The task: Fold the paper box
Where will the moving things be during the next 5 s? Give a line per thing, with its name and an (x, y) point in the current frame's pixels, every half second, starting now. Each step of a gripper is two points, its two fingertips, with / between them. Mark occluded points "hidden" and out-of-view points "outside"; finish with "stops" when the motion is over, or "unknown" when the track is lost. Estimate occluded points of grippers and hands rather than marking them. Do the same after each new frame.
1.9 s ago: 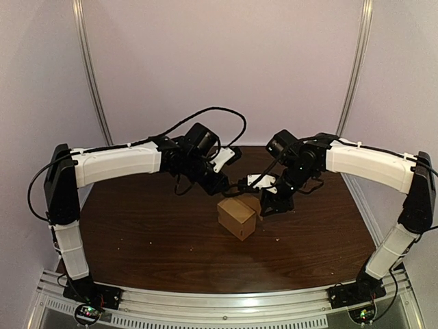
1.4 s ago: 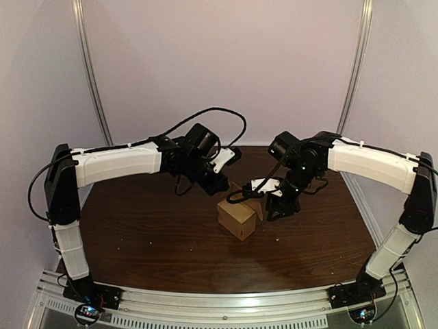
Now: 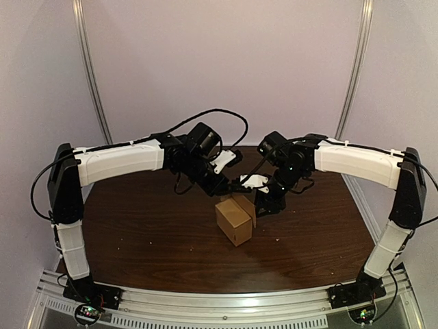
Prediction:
left gripper: (227, 192)/(230, 189) (226, 192)/(229, 189) (225, 191)/(228, 189) (224, 191)/(227, 189) (223, 192)/(226, 189) (223, 193)/(226, 190) (224, 195)/(226, 192) (224, 196)/(227, 193) (226, 198)/(228, 195) (227, 199)/(230, 196) (230, 201)/(232, 198)
right gripper: (255, 215)/(258, 218) (251, 216)/(254, 219) (246, 216)/(249, 219) (244, 215)/(247, 218) (246, 213)/(249, 215) (247, 214)/(250, 216) (249, 213)/(252, 215) (253, 212)/(255, 215) (254, 219)/(257, 222) (255, 221)/(258, 224) (257, 224)/(259, 227)

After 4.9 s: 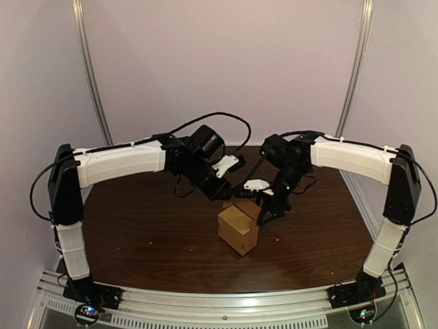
brown cardboard box: (239, 226) (239, 228) (239, 230) (240, 231) (240, 232) (240, 233) (239, 234) (239, 235) stops
left gripper: (229, 200)/(232, 197) (231, 204)/(233, 201) (231, 205)/(234, 203) (232, 207)/(235, 205) (232, 209)/(235, 206) (232, 211)/(235, 208) (232, 212)/(235, 209) (231, 213)/(234, 210) stops
right gripper: (257, 223)/(259, 226) (257, 228)/(259, 230) (257, 228)/(259, 231) (257, 229)/(259, 231) (256, 230)/(259, 232) (256, 231)/(258, 233) (255, 232)/(258, 235) stops

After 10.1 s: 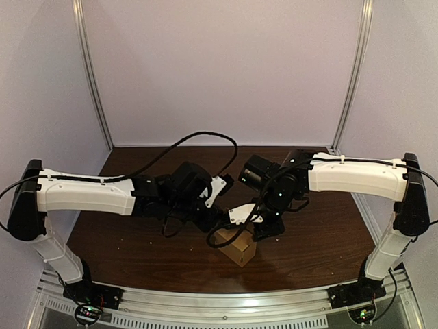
left gripper: (224, 219)/(227, 216) (223, 220)/(225, 217) (222, 220)/(225, 217) (222, 220)/(225, 217) (220, 224)/(223, 220) (220, 227)/(222, 223) (218, 230)/(221, 227) (213, 234)/(216, 230) (211, 232)/(214, 229) (220, 222)/(222, 218) (228, 221)/(230, 217)
right gripper: (253, 240)/(255, 243) (253, 240)/(255, 243) (253, 240)/(255, 243) (250, 239)/(253, 242) (248, 242)/(251, 245) (254, 240)/(257, 243) (257, 236)/(260, 239) (250, 228)/(252, 230) (245, 224)/(248, 227) (246, 228)/(248, 231) (249, 232)/(252, 235)

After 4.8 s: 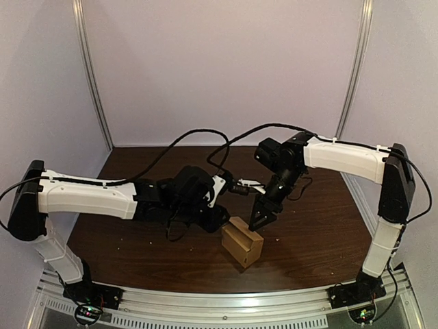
left gripper: (227, 221)/(229, 217) (228, 221)/(230, 218) (228, 221)/(230, 218) (233, 219)/(235, 215) (237, 221)/(239, 217) (239, 224)/(241, 220) stops
right gripper: (248, 229)/(251, 232) (251, 236)/(253, 238) (253, 241)/(255, 244) (258, 234)/(261, 237) (264, 234)/(267, 236) (255, 236)/(258, 239) (249, 242)/(252, 245) (245, 248)/(247, 250) (245, 248)/(248, 251) (245, 249)/(247, 252) (240, 252)/(243, 254)

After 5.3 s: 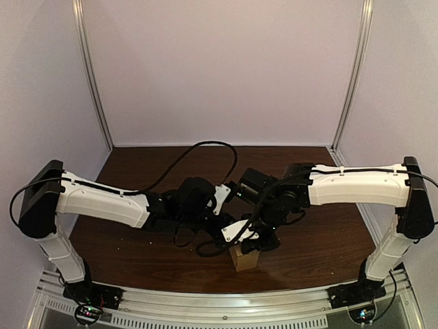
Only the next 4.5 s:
left gripper: (236, 225)/(239, 221) (230, 214)/(233, 210) (225, 227)/(227, 223) (216, 226)/(218, 222) (202, 216)/(205, 212) (191, 218)/(193, 214) (188, 215)/(190, 212) (187, 215)/(189, 212) (185, 203)/(187, 199) (181, 188)/(184, 183)
right gripper: (242, 252)/(244, 254) (243, 227)/(245, 230) (245, 226)/(248, 229) (237, 234)/(240, 237) (225, 235)/(228, 238) (221, 234)/(223, 237) (222, 211)/(225, 213) (229, 224)/(232, 227) (258, 177)/(261, 180) (290, 154)/(296, 169)

